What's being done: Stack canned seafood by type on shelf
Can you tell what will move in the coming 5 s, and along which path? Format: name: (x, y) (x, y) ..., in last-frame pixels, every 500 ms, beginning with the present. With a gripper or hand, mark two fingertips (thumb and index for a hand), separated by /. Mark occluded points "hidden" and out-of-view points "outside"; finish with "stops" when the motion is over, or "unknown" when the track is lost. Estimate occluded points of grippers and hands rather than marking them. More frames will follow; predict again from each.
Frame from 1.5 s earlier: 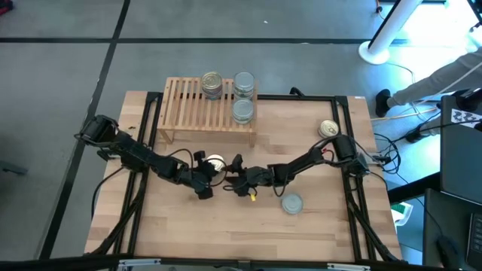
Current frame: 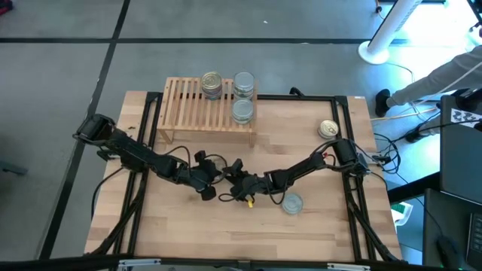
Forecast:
robot's left gripper: (222, 174)/(222, 174) (222, 174)/(222, 174) (222, 174)/(222, 174) (222, 174)/(222, 174) (223, 174)/(223, 174) (224, 174)/(224, 174) (224, 174)/(224, 174) (224, 174)/(224, 174) (224, 175)/(224, 175) (223, 173)/(224, 178) (216, 163)/(217, 169)
robot's right gripper: (227, 179)/(224, 171) (228, 180)/(224, 173) (228, 180)/(225, 173) (229, 182)/(225, 175) (228, 182)/(225, 174) (229, 179)/(226, 172) (229, 179)/(227, 171) (227, 178)/(225, 170) (227, 178)/(224, 170) (227, 177)/(225, 170) (219, 172)/(217, 166)

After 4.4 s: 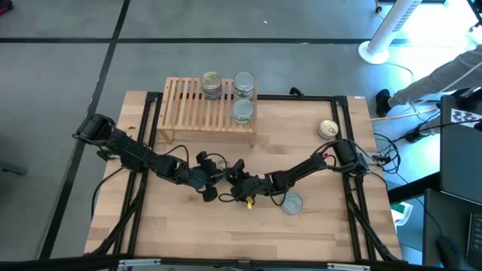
gold-lid seafood can: (219, 167) (215, 165) (206, 154) (205, 126) (207, 117) (210, 115) (211, 115) (218, 116) stops
robot's left gripper: (223, 173)/(224, 177) (218, 166)/(220, 171) (206, 153)/(206, 159) (204, 147)/(204, 153) (210, 134)/(212, 140) (209, 124)/(213, 129) (208, 124)/(212, 129) (208, 120)/(212, 124) (207, 116)/(211, 120) (204, 114)/(208, 118) (218, 136)/(220, 141)
robot's right gripper: (227, 177)/(225, 170) (222, 175)/(219, 169) (210, 163)/(208, 158) (210, 132)/(209, 126) (212, 123)/(211, 115) (213, 125)/(212, 118) (214, 125)/(212, 118) (214, 127)/(211, 117) (214, 128)/(212, 117) (222, 124)/(221, 113) (249, 141)/(250, 128)

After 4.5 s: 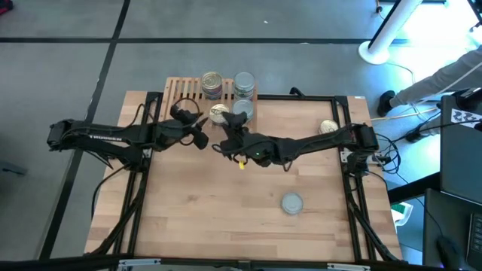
silver seafood can: (292, 203) (292, 203) (292, 203) (292, 203) (292, 203) (291, 203) (287, 199) (284, 195) (284, 191) stops
hand on the left: outside outside outside outside outside outside outside (441, 40)/(445, 44) (394, 39)/(398, 43) (366, 36)/(368, 43) (300, 20)/(301, 25)
robot's left gripper: (204, 114)/(208, 118) (218, 136)/(220, 141) (242, 166)/(241, 173) (271, 189)/(269, 195) (278, 194)/(276, 201) (277, 193)/(275, 199) (277, 193)/(275, 199) (277, 193)/(275, 199) (274, 194)/(272, 199) (275, 186)/(272, 196) (274, 188)/(269, 198)
robot's right gripper: (222, 124)/(221, 113) (249, 141)/(250, 128) (284, 194)/(280, 177) (302, 212)/(300, 195) (301, 217)/(301, 201) (301, 216)/(300, 207) (296, 209)/(295, 204) (291, 203)/(291, 202) (288, 200)/(288, 200) (285, 197)/(285, 197) (284, 198)/(284, 198)

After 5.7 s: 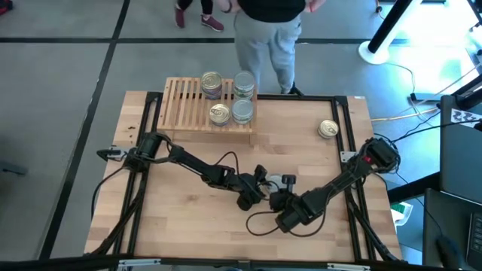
silver seafood can: (274, 185) (271, 184) (270, 184) (270, 184) (269, 184) (269, 185) (269, 185) (267, 173) (260, 150) (250, 119) (245, 110)
hand on the left: (232, 9)/(230, 13) (230, 8)/(227, 13) (231, 10)/(229, 14) (235, 10)/(232, 14) (237, 10)/(234, 14) (235, 10)/(232, 14) outside outside outside outside (226, 30)/(223, 37)
robot's left gripper: (271, 186)/(266, 196) (270, 184)/(265, 194) (269, 183)/(265, 193) (268, 184)/(264, 193) (268, 182)/(264, 191) (268, 184)/(265, 189) (268, 184)/(265, 189) (269, 179)/(267, 185) (264, 148)/(264, 154) (252, 112)/(253, 118) (245, 105)/(245, 111)
robot's right gripper: (275, 193)/(275, 193) (269, 191)/(269, 191) (268, 189)/(268, 189) (267, 187)/(267, 187) (265, 188)/(265, 188) (264, 188)/(264, 188) (264, 192)/(265, 187) (276, 182)/(278, 175) (289, 163)/(292, 156) (287, 152)/(291, 145) (287, 145)/(291, 139)

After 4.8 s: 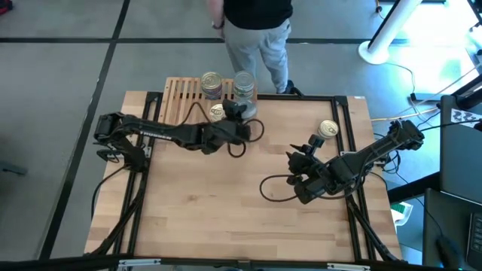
hand on the left: (224, 32)/(223, 38) (230, 27)/(224, 34) outside outside (285, 20)/(277, 23) outside outside outside (402, 20)/(393, 29) (419, 26)/(411, 37) outside
hand on the right: outside outside outside outside (340, 62)/(339, 70) (377, 38)/(378, 45) (424, 17)/(429, 23) (430, 41)/(435, 48) outside outside outside
robot's left gripper: (246, 106)/(247, 112) (244, 105)/(245, 111) (244, 106)/(245, 112) (244, 104)/(245, 111) (244, 102)/(245, 112) (244, 103)/(245, 113) (245, 108)/(246, 118) (246, 115)/(246, 124) (245, 124)/(247, 135) (245, 128)/(246, 139) (247, 135)/(249, 147)
robot's right gripper: (287, 152)/(291, 145) (279, 132)/(283, 125) (259, 123)/(261, 116) (251, 117)/(254, 109) (246, 120)/(248, 113) (246, 115)/(249, 107) (249, 111)/(251, 104) (255, 108)/(258, 101) (286, 113)/(288, 105) (306, 116)/(308, 109) (312, 126)/(319, 115)

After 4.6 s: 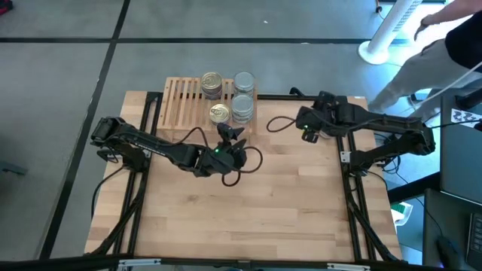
hand on the left: (423, 28)/(415, 39) outside outside (370, 42)/(360, 45) outside outside (383, 17)/(378, 20) (420, 33)/(410, 36) (455, 42)/(455, 48) (461, 45)/(465, 50) (459, 47)/(464, 51)
robot's left gripper: (244, 129)/(246, 139) (249, 137)/(251, 149) stops
robot's right gripper: (308, 117)/(311, 108) (314, 130)/(320, 119) (316, 140)/(321, 131) (321, 135)/(327, 128) (315, 133)/(321, 126) stops

